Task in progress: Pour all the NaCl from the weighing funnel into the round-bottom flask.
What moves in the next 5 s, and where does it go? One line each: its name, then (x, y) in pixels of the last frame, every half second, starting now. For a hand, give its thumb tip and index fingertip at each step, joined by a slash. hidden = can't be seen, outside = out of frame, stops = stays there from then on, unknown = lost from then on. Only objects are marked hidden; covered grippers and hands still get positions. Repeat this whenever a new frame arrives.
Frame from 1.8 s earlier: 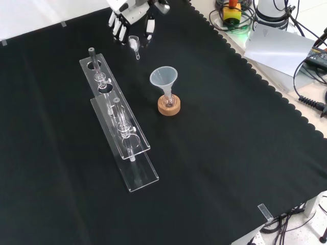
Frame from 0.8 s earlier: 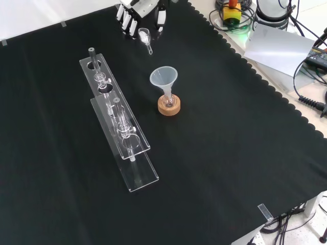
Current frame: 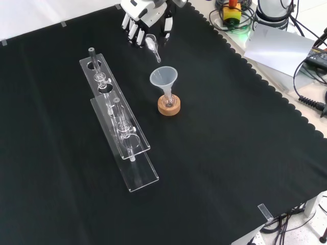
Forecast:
glass weighing funnel: (153, 46) (154, 49) (155, 51) (155, 52) (156, 54) (156, 55) (157, 56) (158, 57) stops
five-fingered robot hand: (166, 43)/(141, 47) (166, 46)/(142, 51) (166, 48)/(143, 53) (167, 49)/(143, 55) (167, 49)/(144, 56) (167, 50)/(145, 57) (166, 51)/(146, 58) (166, 51)/(146, 59) (166, 51)/(147, 60) stops

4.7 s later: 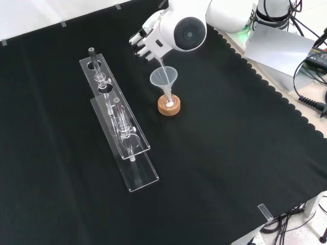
glass weighing funnel: (159, 57) (160, 57) (161, 58) (163, 59) (164, 60) (165, 61) (165, 60) (164, 58) (161, 57) (159, 54) (155, 50)
five-fingered robot hand: (167, 52)/(147, 61) (167, 52)/(148, 62) (168, 53)/(149, 64) (169, 53)/(150, 65) (170, 54)/(152, 67) (172, 55)/(153, 68) (171, 54)/(152, 67) (170, 53)/(151, 65) (168, 51)/(149, 62) (166, 49)/(146, 59) (164, 46)/(142, 54)

